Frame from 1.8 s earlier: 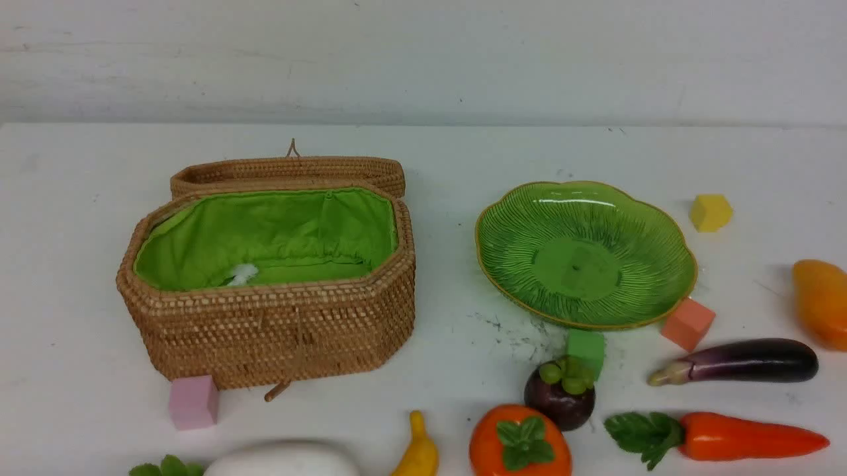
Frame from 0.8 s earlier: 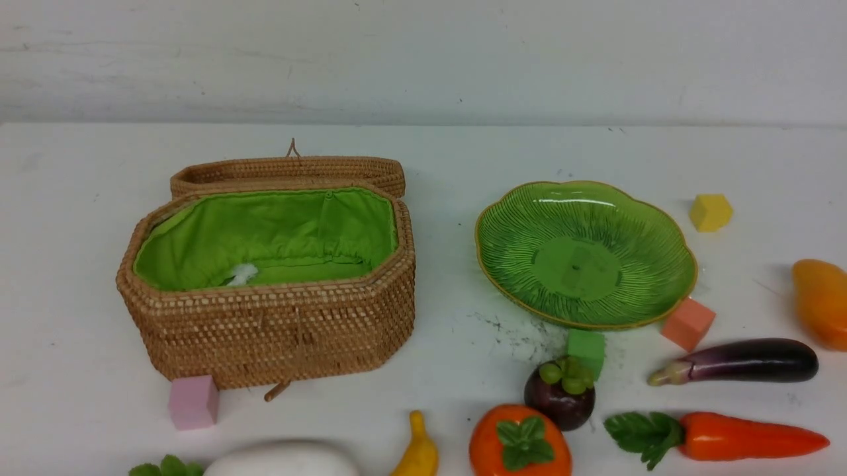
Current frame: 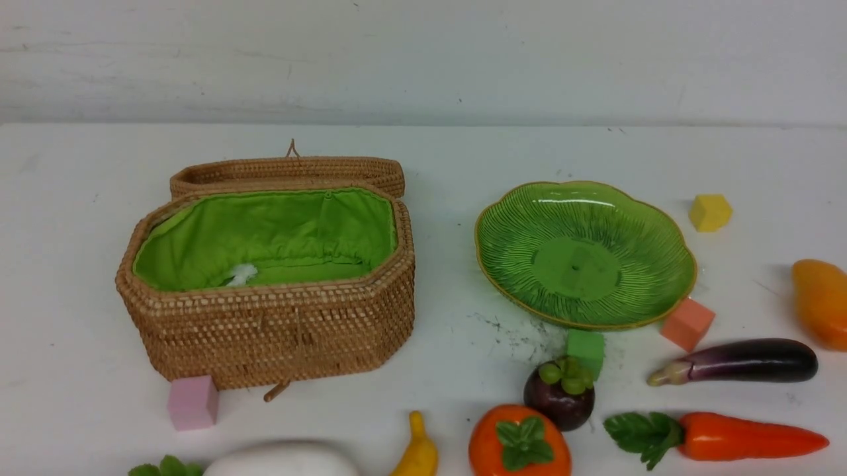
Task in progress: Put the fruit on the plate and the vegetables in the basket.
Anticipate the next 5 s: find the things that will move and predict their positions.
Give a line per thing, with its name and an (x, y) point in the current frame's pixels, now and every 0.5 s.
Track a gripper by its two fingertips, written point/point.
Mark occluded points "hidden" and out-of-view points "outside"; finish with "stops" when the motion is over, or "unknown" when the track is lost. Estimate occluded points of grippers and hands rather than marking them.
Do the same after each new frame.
yellow banana: (416, 455) (416, 455) (416, 455) (416, 455) (416, 455) hidden hidden hidden hidden (497, 292) (581, 245)
white radish with green leaves: (267, 463) (267, 463) (267, 463) (267, 463) (267, 463) (267, 463) (267, 463) (283, 428) (305, 439) (310, 440) (305, 434)
robot's left gripper: outside outside/(19, 444) outside (18, 331)/(58, 326) (298, 414)/(330, 433) (383, 447)/outside (395, 463)/outside outside (441, 422)/(467, 455) (562, 253)/(591, 275) (621, 214)/(648, 232)

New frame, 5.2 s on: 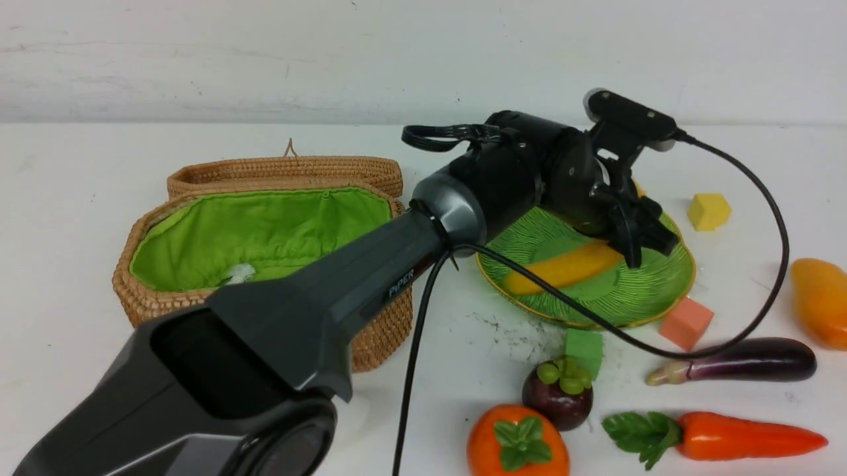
white radish with green leaves: (312, 439) (340, 452) (306, 439) (331, 455) (307, 457) hidden hidden (267, 221) (282, 246) (291, 264) (299, 279)
robot's left gripper: (614, 216)/(651, 237) (542, 128)/(608, 162) (314, 300)/(381, 339) (299, 405)/(356, 448) (307, 407)/(356, 459) outside (246, 153)/(287, 207) (256, 191)/(285, 238) (266, 192)/(307, 247) (268, 181)/(313, 230) (455, 368)/(517, 385)

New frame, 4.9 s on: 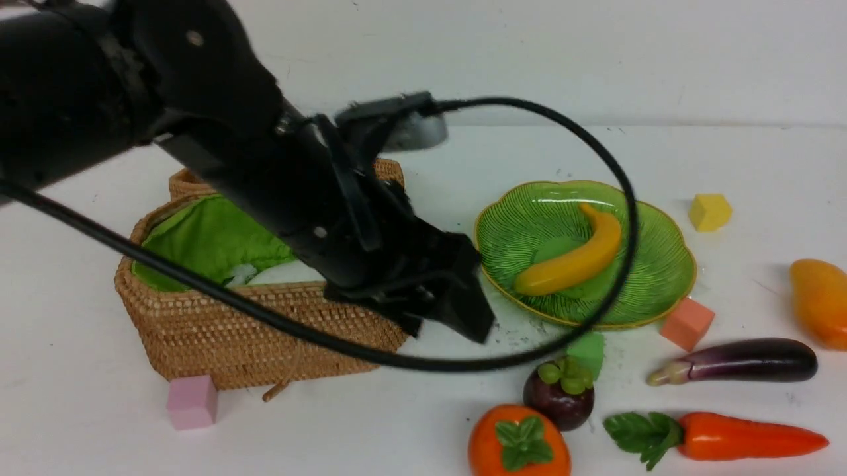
orange persimmon: (520, 447) (520, 448) (520, 450) (517, 454) (535, 457) (556, 459) (543, 460) (546, 464) (554, 470) (543, 467) (547, 463)
robot's left gripper: (423, 322)/(482, 335) (459, 429)/(521, 449) (470, 443)/(530, 459) (474, 455)/(523, 469) (486, 448)/(507, 454) (500, 410)/(504, 411) (461, 411)/(539, 442) outside outside outside outside

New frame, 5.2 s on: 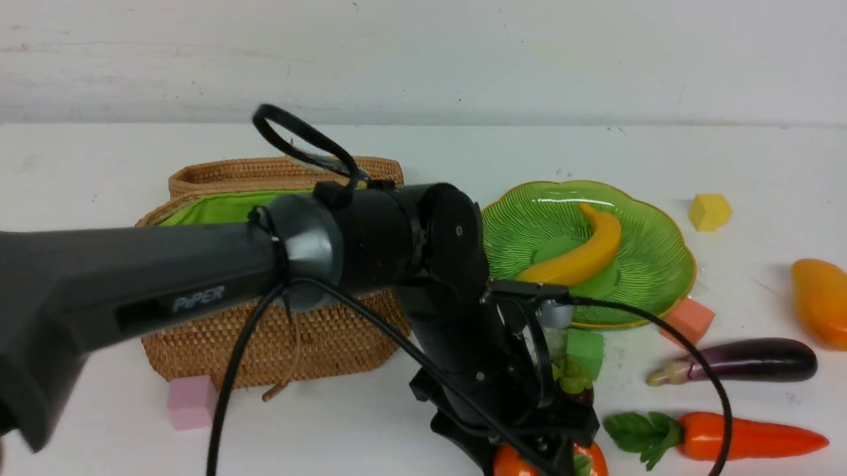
orange persimmon: (549, 461) (559, 348) (541, 199) (540, 200) (539, 212) (537, 229) (535, 245) stops
dark purple mangosteen: (560, 394) hidden (560, 394) (560, 394) (560, 394) (560, 394) (560, 394) (563, 391) (568, 385) (590, 342) (626, 283)
robot's left gripper: (505, 470)/outside (535, 229)/(591, 225) (511, 197)/(557, 191) (512, 209)/(559, 202) (506, 216)/(562, 212) (497, 192)/(559, 195) (444, 213)/(509, 242) (533, 350)/(596, 388) (550, 378)/(599, 407) (552, 356)/(603, 385) (615, 255)/(670, 278)

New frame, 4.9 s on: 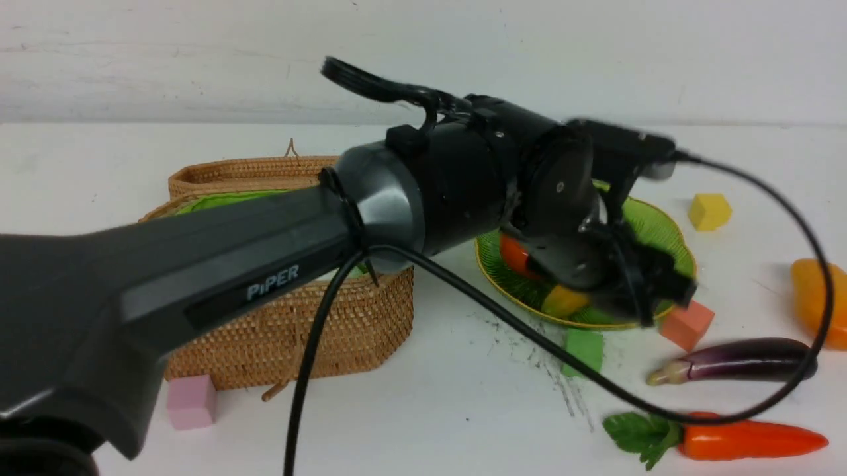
dark purple mangosteen: (622, 284) (649, 274) (650, 255) (650, 239) (650, 246) stops
robot's left gripper: (597, 277)/(652, 302) (632, 279)/(680, 296) (616, 273)/(678, 291) (610, 261)/(672, 283) (462, 162)/(466, 164) (122, 298)/(122, 298) (63, 449)/(63, 449) (63, 448)/(63, 448) outside outside outside

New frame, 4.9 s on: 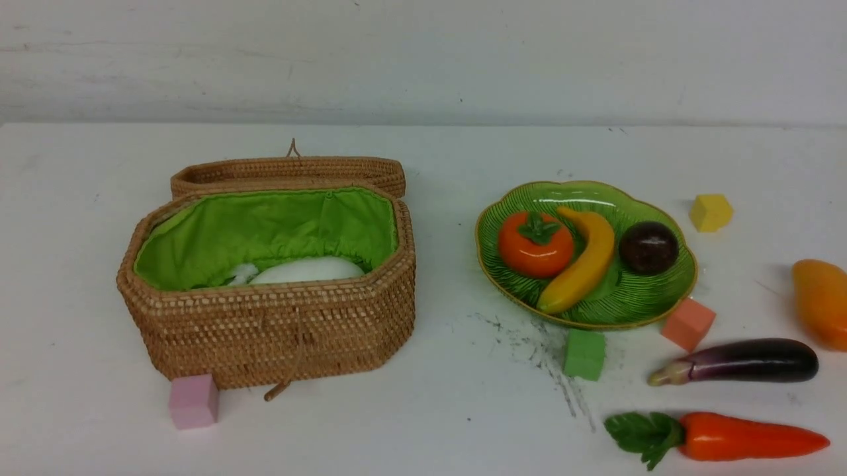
orange mango: (824, 303) (824, 303) (824, 303) (824, 303) (824, 303) (824, 303) (824, 303) (824, 303) (824, 303) (794, 294) (643, 253)
robot's right gripper: outside outside outside outside outside outside outside outside (800, 257)/outside (772, 302)/(834, 315) (599, 233)/(646, 246)

